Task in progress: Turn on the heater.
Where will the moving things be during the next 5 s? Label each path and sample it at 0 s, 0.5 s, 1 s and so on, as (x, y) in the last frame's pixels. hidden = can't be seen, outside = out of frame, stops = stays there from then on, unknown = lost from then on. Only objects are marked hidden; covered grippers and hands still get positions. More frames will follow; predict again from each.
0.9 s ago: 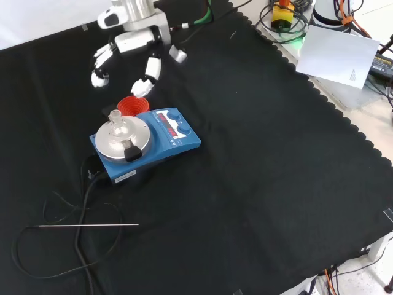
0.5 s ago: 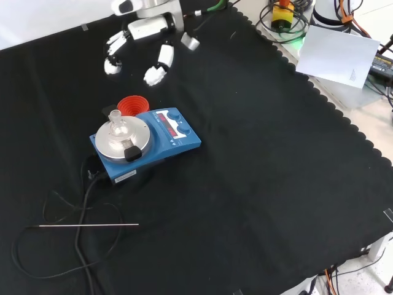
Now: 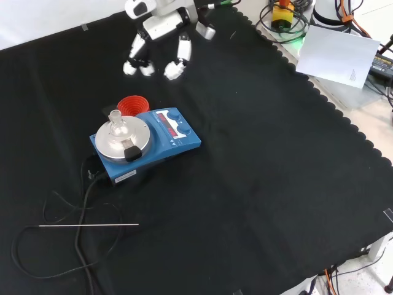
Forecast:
robot's hand: (158, 74) (193, 73) (216, 71) (223, 74) (223, 79) (219, 82) (214, 89) (212, 91) stops

